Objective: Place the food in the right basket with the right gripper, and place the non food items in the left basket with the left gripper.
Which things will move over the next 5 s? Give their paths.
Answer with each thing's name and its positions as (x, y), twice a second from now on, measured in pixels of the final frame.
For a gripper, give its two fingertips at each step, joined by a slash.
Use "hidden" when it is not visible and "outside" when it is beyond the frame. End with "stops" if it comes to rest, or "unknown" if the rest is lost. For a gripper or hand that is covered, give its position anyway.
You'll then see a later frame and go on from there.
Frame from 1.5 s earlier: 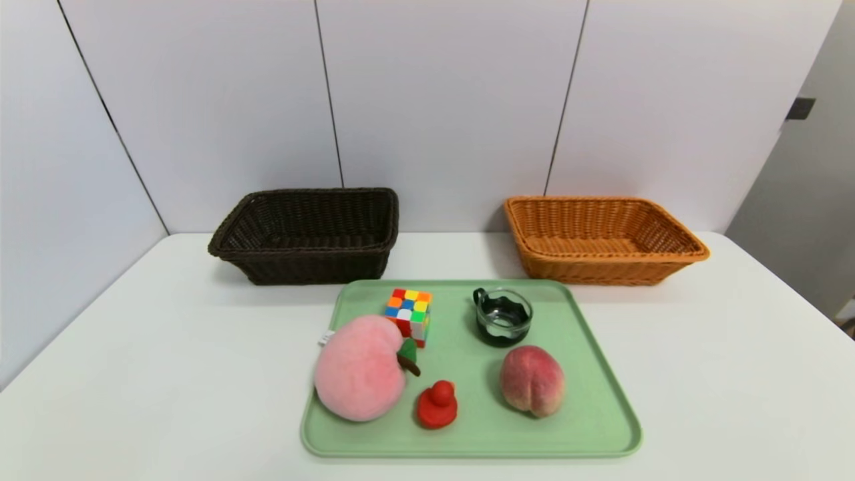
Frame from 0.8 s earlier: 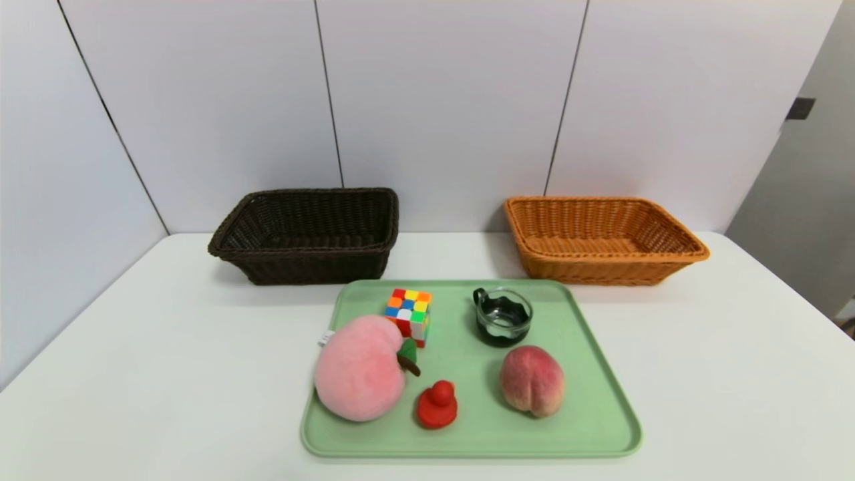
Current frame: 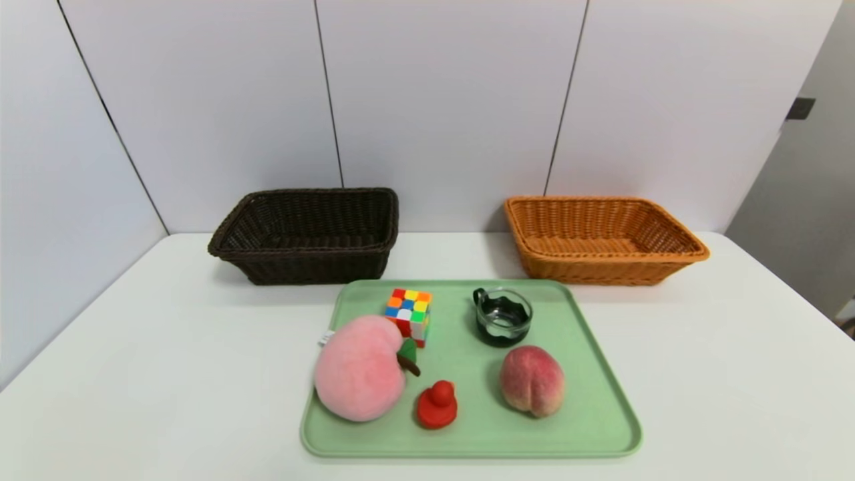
robot's left gripper: outside outside outside/(61, 382) (114, 300)/(193, 304) (172, 307)/(245, 320) (162, 315)/(238, 327) (148, 324)/(227, 333) stops
robot's right gripper: outside outside outside (782, 285)/outside (713, 280)/(782, 263) (614, 283)/(671, 255) (471, 285)/(524, 249) (377, 329)/(430, 274) (340, 362)/(389, 299) (337, 384)/(381, 321) (342, 383)/(375, 334)

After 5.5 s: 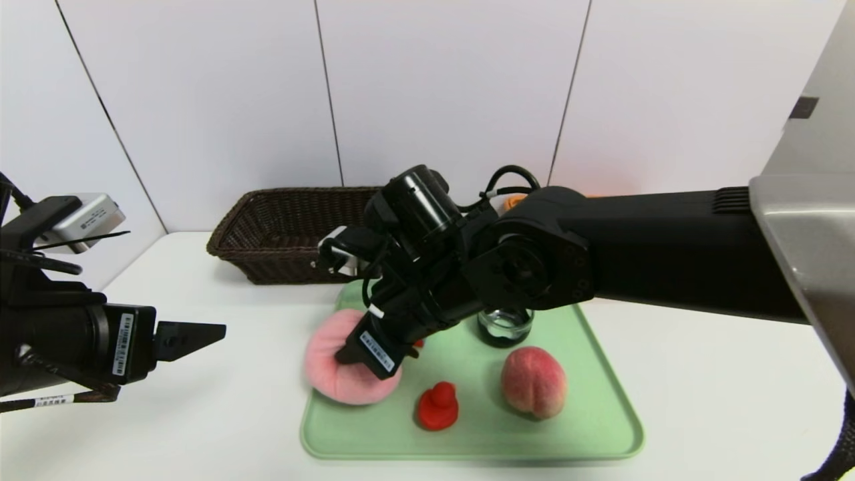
pink plush peach: (357, 357) (383, 262) (491, 188) (548, 189) (580, 215) (569, 231) stops
robot's left gripper: (141, 322)/(221, 328) (137, 318)/(217, 323) (135, 312)/(215, 317) (131, 313)/(212, 318) (130, 313)/(211, 317) (130, 310)/(211, 315) (131, 306)/(212, 310) (158, 287)/(233, 291) (188, 279)/(258, 285) (218, 284)/(286, 299) (299, 230)/(355, 265)
robot's right gripper: (343, 352)/(361, 329) (381, 248)/(402, 234) (502, 160)/(521, 156) (575, 172)/(592, 170) (574, 205)/(605, 203) (571, 211)/(611, 207) (584, 198)/(630, 194) (633, 195)/(690, 189) (690, 234)/(751, 223) (731, 295)/(784, 274) (737, 308)/(784, 285)

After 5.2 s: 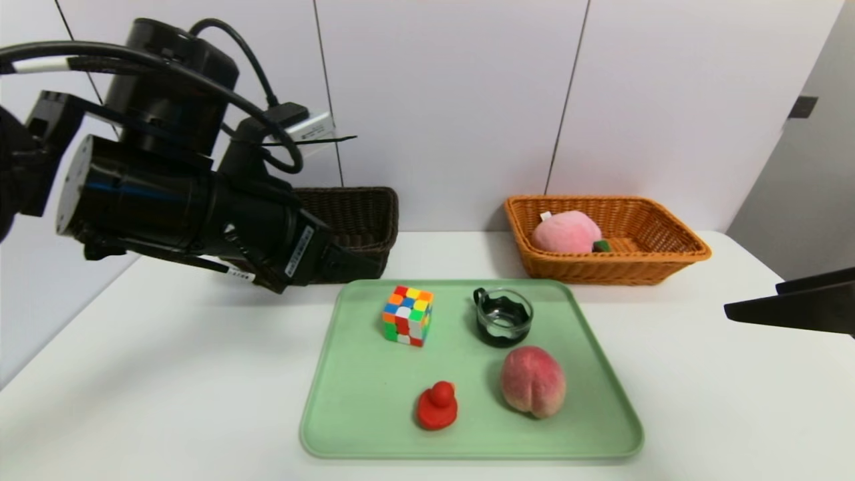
rubik's cube: (407, 317) (407, 317) (407, 317) (407, 317) (407, 317) (407, 317) (407, 317) (408, 313) (409, 306) (417, 279) (416, 231)
robot's left gripper: (329, 228)/(382, 266) (379, 222)/(422, 266) (416, 233)/(437, 289) (425, 265)/(427, 326) (422, 275)/(422, 335) (414, 279)/(414, 338) (415, 286)/(415, 344) (416, 293)/(415, 344) (416, 298)/(416, 331) (436, 265)/(442, 300) (416, 208)/(437, 235)
robot's right gripper: (735, 315)/(782, 292) (735, 328)/(776, 303) (739, 342)/(778, 314) (753, 357)/(790, 325) (761, 364)/(796, 330) (760, 366)/(796, 333) (760, 371)/(796, 337) (760, 373)/(796, 338) (760, 373)/(796, 338) (764, 372)/(800, 337) (769, 373)/(803, 337)

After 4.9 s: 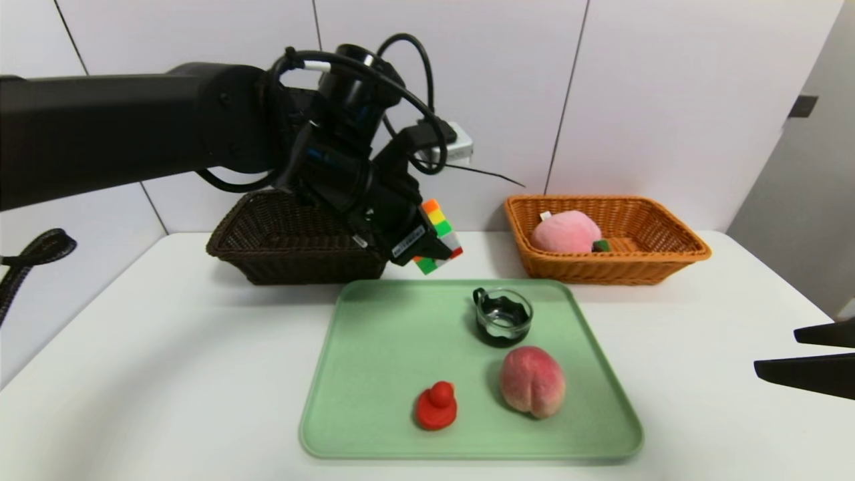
rubik's cube: (429, 237) (332, 191) (273, 202) (275, 213) (283, 224) (298, 232) (298, 232) (298, 232) hidden hidden hidden
robot's left gripper: (427, 217)/(446, 245) (322, 178)/(347, 193) (262, 194)/(289, 202) (267, 210)/(292, 217) (272, 219)/(299, 226) (262, 206)/(301, 216) (270, 173)/(320, 181) (315, 191)/(377, 196) (352, 276)/(426, 296) (378, 337)/(454, 368) (398, 372)/(471, 413)
robot's right gripper: (768, 373)/(803, 337) (771, 372)/(802, 334) (764, 343)/(775, 303) (765, 351)/(774, 309) (765, 354)/(774, 312) (766, 357)/(775, 314) (769, 367)/(778, 322) stops

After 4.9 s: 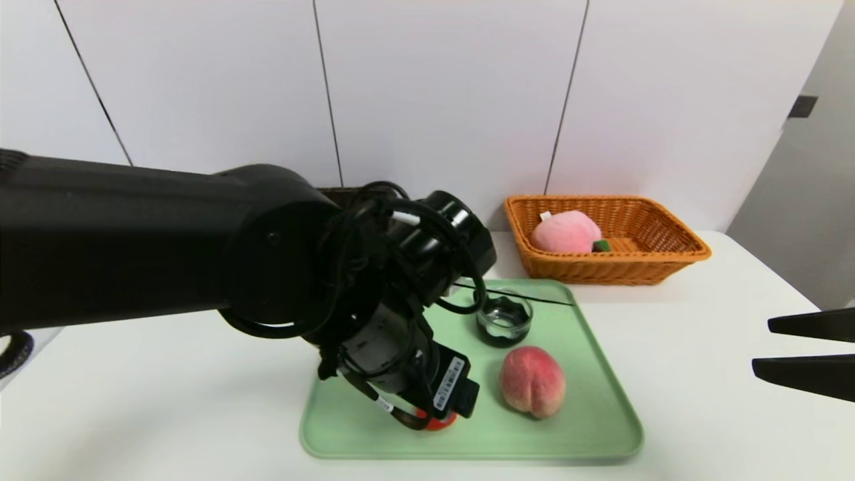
red toy duck: (437, 405) (436, 407) (436, 408) (436, 410) (434, 409) (429, 400) (415, 356) (368, 247) (354, 208) (348, 227) (345, 235)
robot's left gripper: (394, 366)/(468, 406) (406, 378)/(477, 417) (406, 383)/(475, 422) (404, 383)/(473, 422) (407, 384)/(469, 419) (424, 393)/(452, 409) (416, 334)/(445, 345) (354, 218)/(379, 223) (352, 202)/(372, 204) (345, 225)/(362, 227) (338, 232)/(364, 234)
robot's right gripper: (765, 370)/(776, 327) (765, 373)/(777, 329) (768, 376)/(779, 332) (768, 377)/(779, 332) (769, 374)/(780, 330) (768, 376)/(779, 331) (770, 377)/(781, 332) (769, 384)/(779, 338) (768, 388)/(778, 341) stops

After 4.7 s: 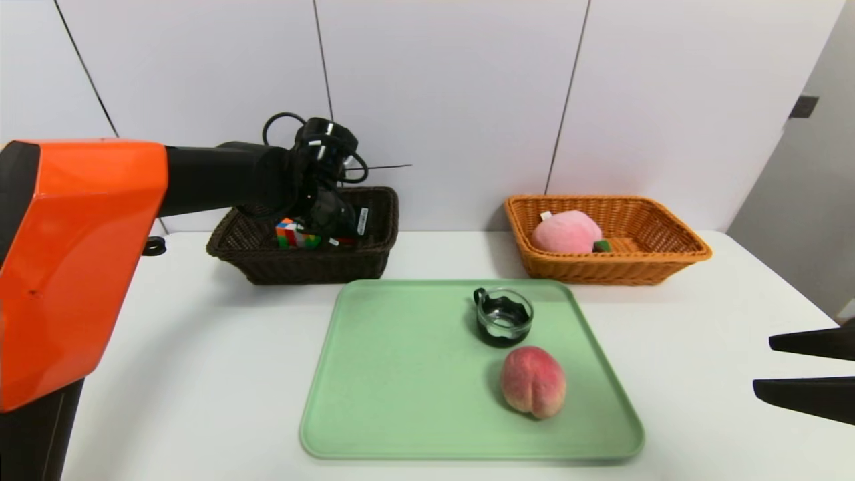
robot's left gripper: (344, 229)/(361, 231) (334, 231)/(367, 234) (313, 202)/(360, 205) (306, 177)/(363, 179) (323, 181)/(389, 188) (319, 230)/(389, 250) (303, 274)/(374, 304) (301, 274)/(372, 304) (302, 274)/(373, 304) stops
robot's right gripper: (766, 391)/(778, 344) (769, 396)/(780, 347) (777, 397)/(786, 347) (784, 398)/(791, 346) (784, 393)/(793, 343) (773, 389)/(784, 342) (724, 373)/(741, 333) (601, 350)/(632, 318) (543, 386)/(586, 348) (518, 404)/(560, 363) (521, 400)/(552, 371)

